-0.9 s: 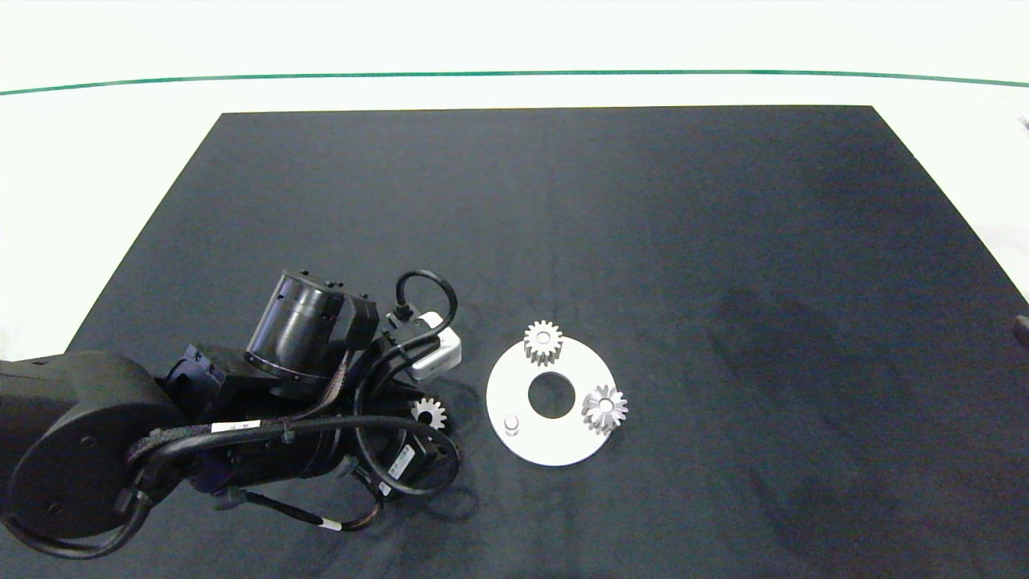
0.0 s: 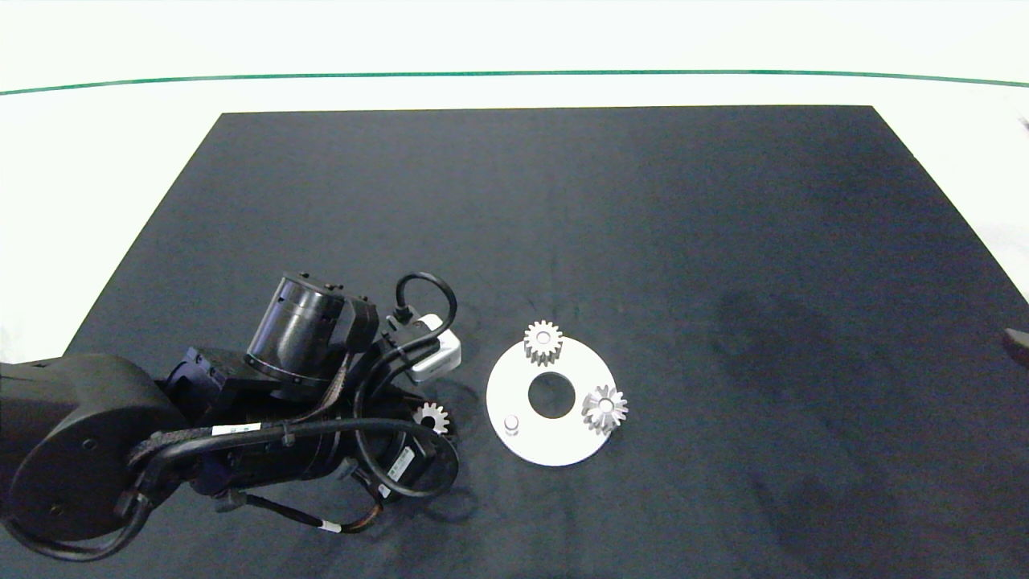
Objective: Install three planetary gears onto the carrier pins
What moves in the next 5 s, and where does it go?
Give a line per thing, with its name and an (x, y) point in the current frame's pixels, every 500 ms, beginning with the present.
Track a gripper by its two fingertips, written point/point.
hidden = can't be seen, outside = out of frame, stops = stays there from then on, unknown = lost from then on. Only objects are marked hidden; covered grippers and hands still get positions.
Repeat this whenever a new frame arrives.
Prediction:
small silver planetary gear: (431, 420) (439, 410) (446, 401) (467, 396) (486, 399) (493, 403) (503, 409) (512, 412) stops
robot's left gripper: (426, 410)/(444, 436) (429, 409)/(439, 423) (433, 398)/(442, 411) (467, 383)/(477, 396) (485, 389)/(495, 403) (494, 400)/(503, 415) (502, 402)/(511, 416) (511, 405)/(520, 420) (518, 405)/(527, 419) (514, 408)/(523, 422) (509, 410)/(518, 425)
robot's right gripper: (1018, 324)/outside (1021, 326)/outside outside outside outside outside outside outside stops

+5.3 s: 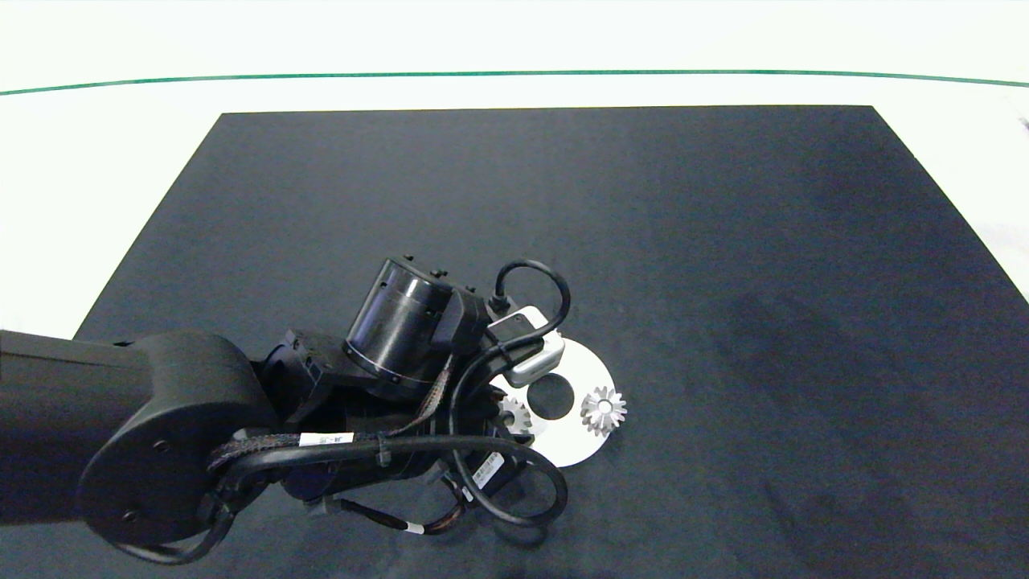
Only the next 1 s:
robot's left gripper: (487, 376)/(542, 462) (489, 374)/(546, 460) (355, 290)/(435, 344)

